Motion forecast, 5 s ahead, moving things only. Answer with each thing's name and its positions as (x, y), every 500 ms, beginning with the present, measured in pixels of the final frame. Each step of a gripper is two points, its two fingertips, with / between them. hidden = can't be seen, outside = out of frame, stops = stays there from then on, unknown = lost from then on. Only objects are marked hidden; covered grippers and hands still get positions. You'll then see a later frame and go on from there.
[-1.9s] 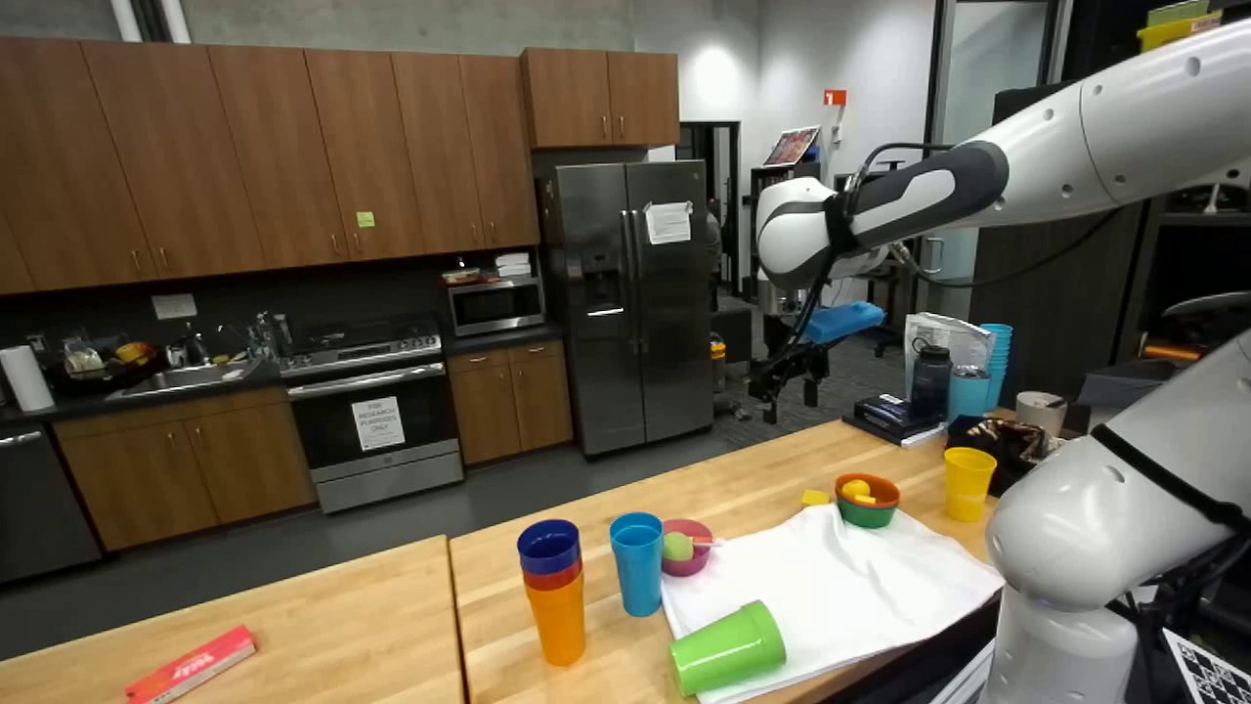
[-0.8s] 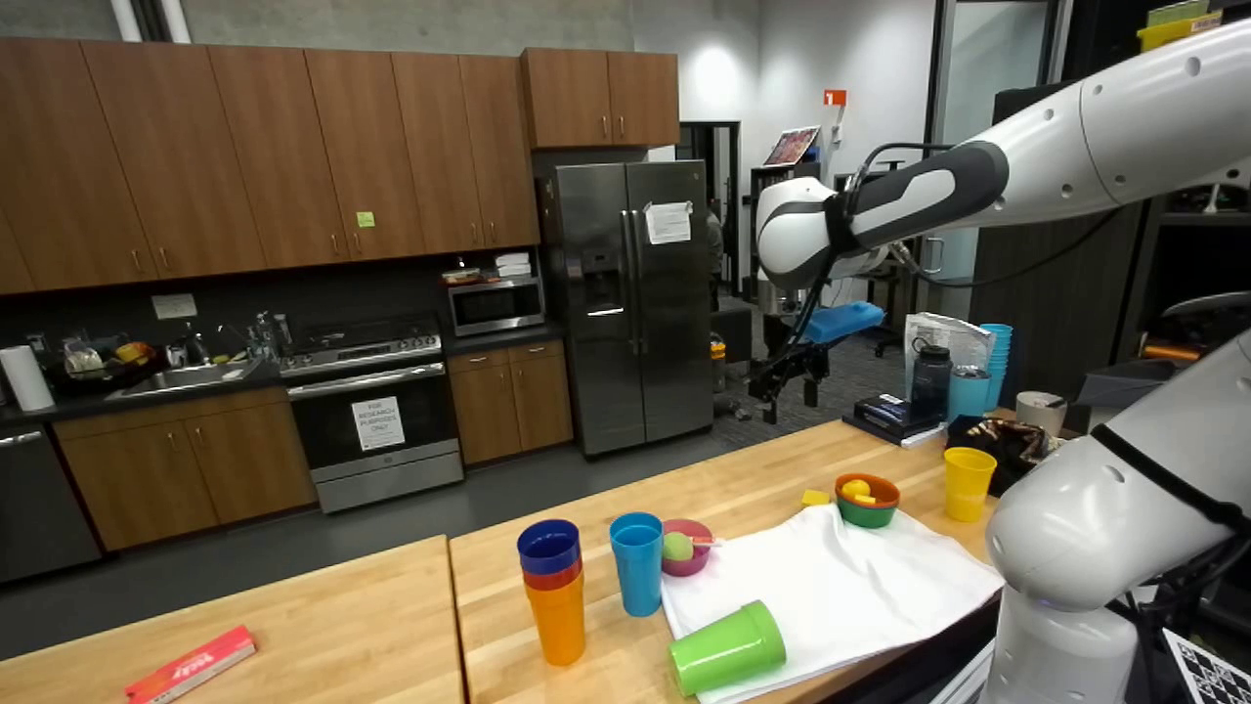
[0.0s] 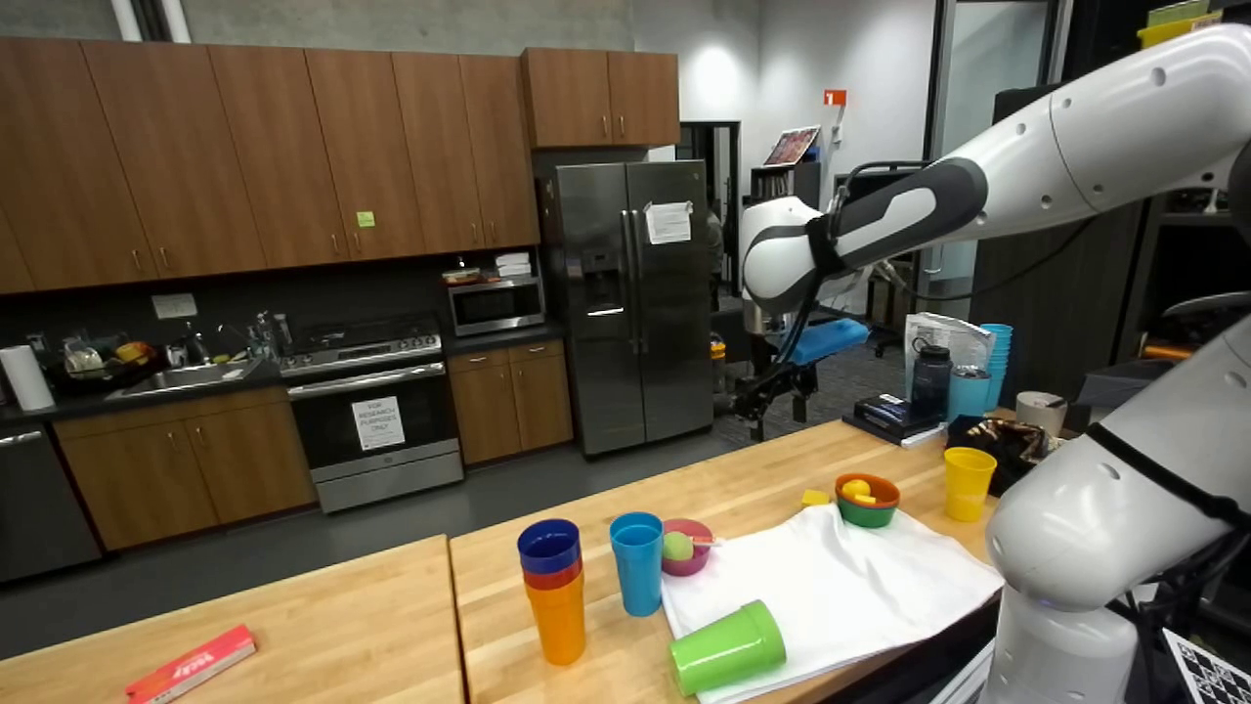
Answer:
gripper: (798, 424)/(759, 441) (780, 436)/(736, 447) (753, 435)/(705, 431) (752, 436)/(703, 430) (752, 437)/(703, 431) (787, 453)/(734, 456) (810, 450)/(756, 462) (810, 447)/(756, 461) (814, 448)/(759, 463) (807, 453)/(754, 468) (772, 457)/(719, 463)

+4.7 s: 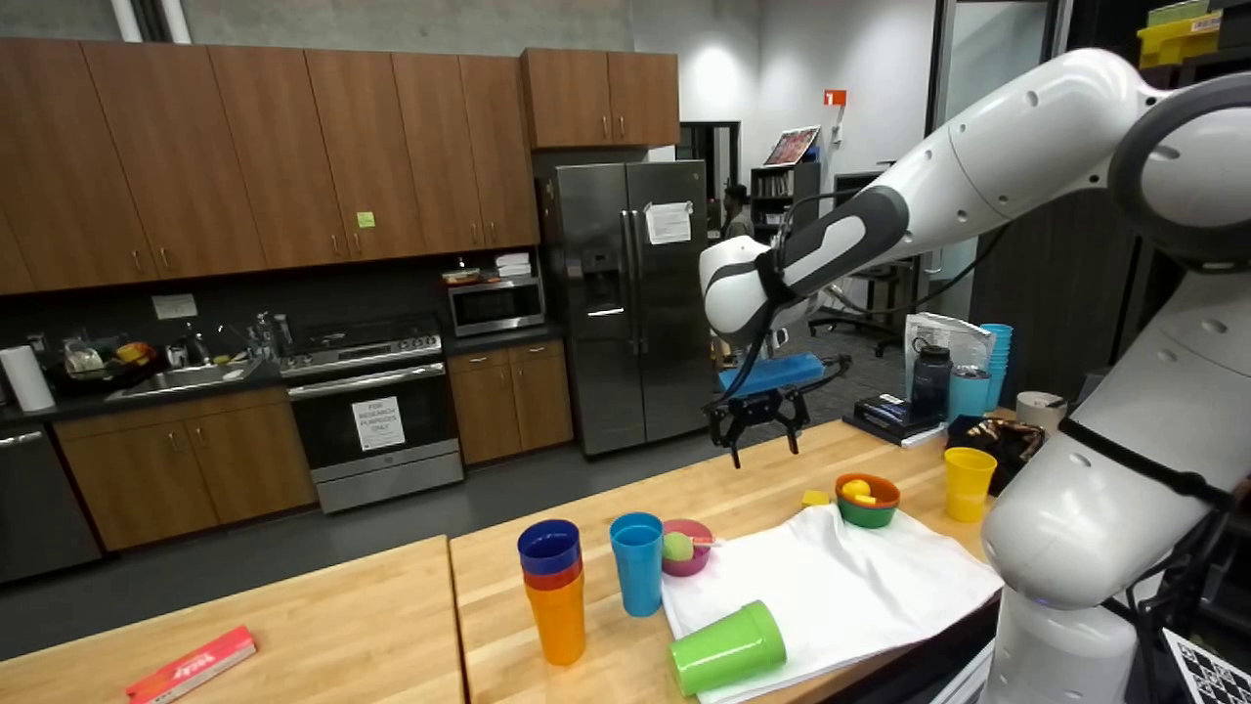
gripper: (792, 454)/(740, 467) (761, 460)/(709, 461) (761, 464)/(710, 464) (779, 469)/(727, 476) (802, 468)/(750, 483) (814, 464)/(762, 483) (813, 464)/(762, 483) (787, 464)/(741, 481) (771, 472)/(729, 488) (813, 483)/(771, 510) (818, 483)/(776, 512)

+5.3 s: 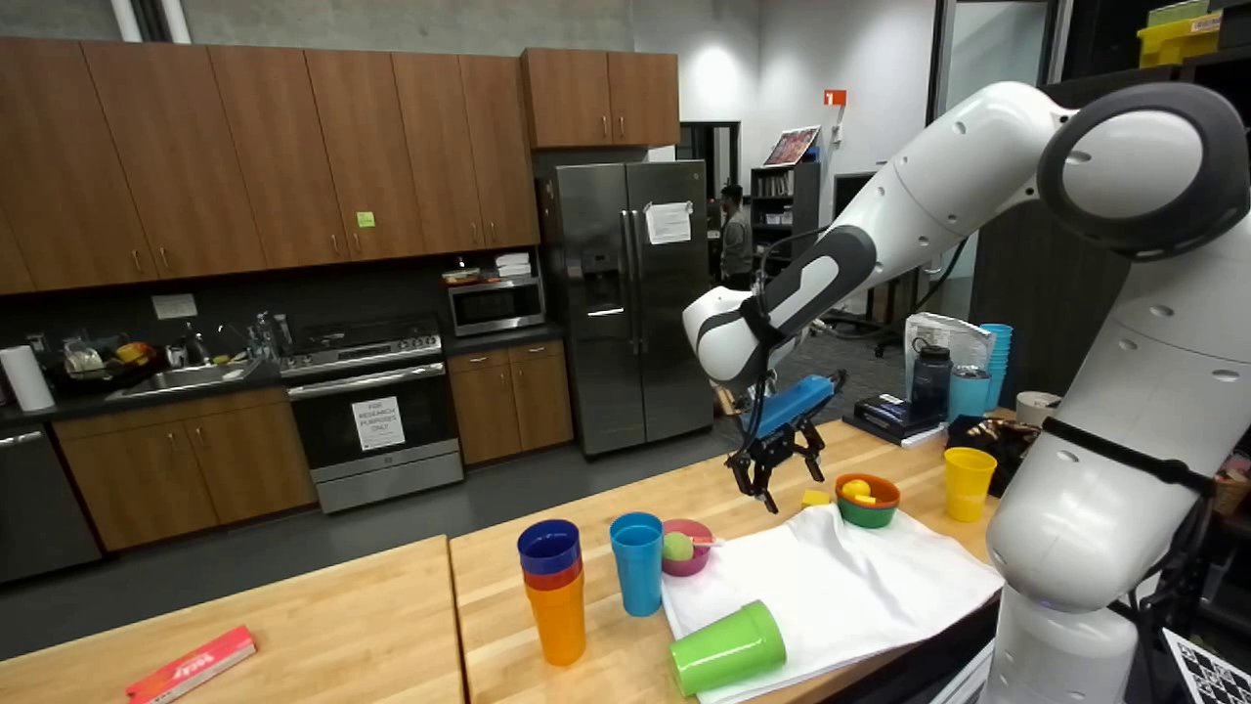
gripper: (818, 483)/(776, 512) (818, 487)/(776, 516) (825, 493)/(783, 520) (861, 497)/(820, 520) (865, 496)/(823, 519) (865, 497)/(823, 520) (878, 521)/(837, 545) (876, 536)/(833, 556) (868, 535)/(820, 546) stops

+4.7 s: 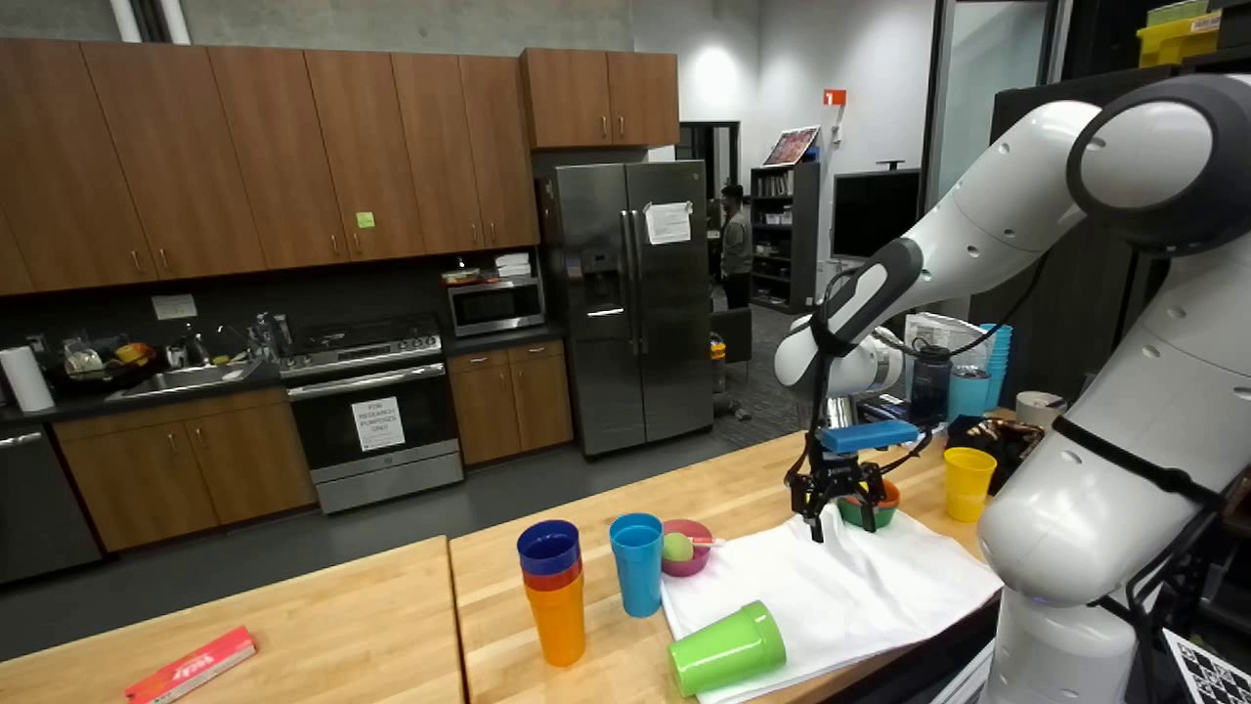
gripper: (867, 533)/(820, 543) (872, 535)/(822, 544) (873, 542)/(821, 546) (881, 551)/(831, 555) (883, 556)/(834, 560) (884, 558)/(834, 562) (881, 557)/(831, 560) (882, 557)/(832, 559) (880, 557)/(830, 560) (869, 558)/(820, 559) (853, 555)/(804, 555)

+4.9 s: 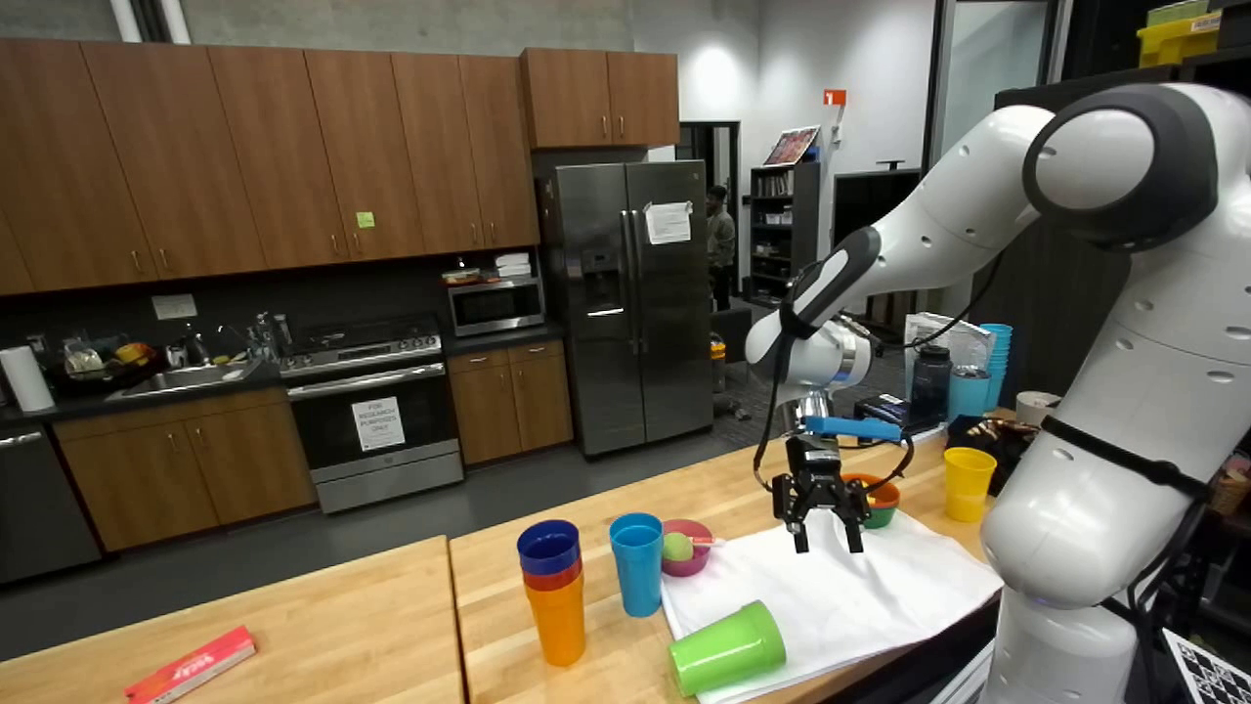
gripper: (855, 555)/(805, 555) (836, 554)/(786, 552) (822, 555)/(773, 554) (823, 561)/(773, 560) (823, 564)/(772, 563) (824, 567)/(770, 567) (830, 576)/(773, 577) (834, 578)/(775, 580) (829, 573)/(770, 575) (830, 576)/(771, 577) (836, 585)/(776, 587)

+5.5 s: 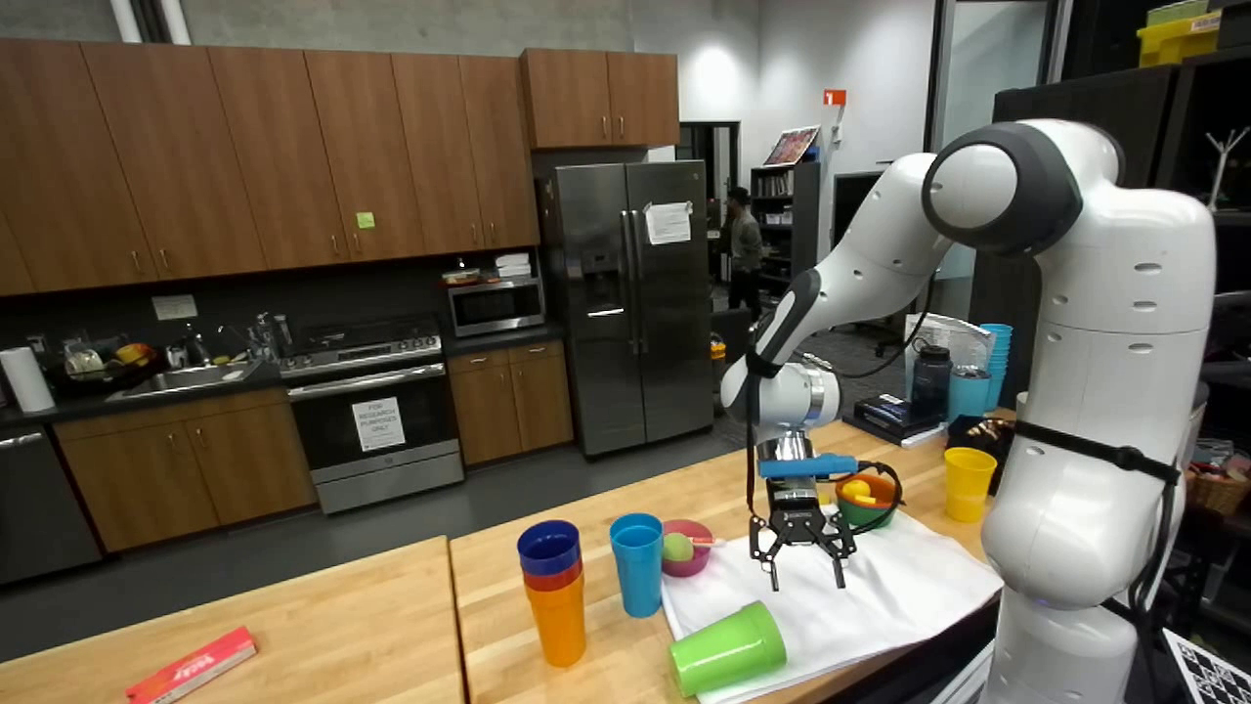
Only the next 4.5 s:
gripper: (838, 590)/(778, 592) (839, 593)/(779, 596) (833, 598)/(774, 600) (812, 598)/(754, 594) (795, 591)/(739, 581) (787, 580)/(733, 567) (805, 592)/(749, 582) (816, 598)/(759, 591) stops

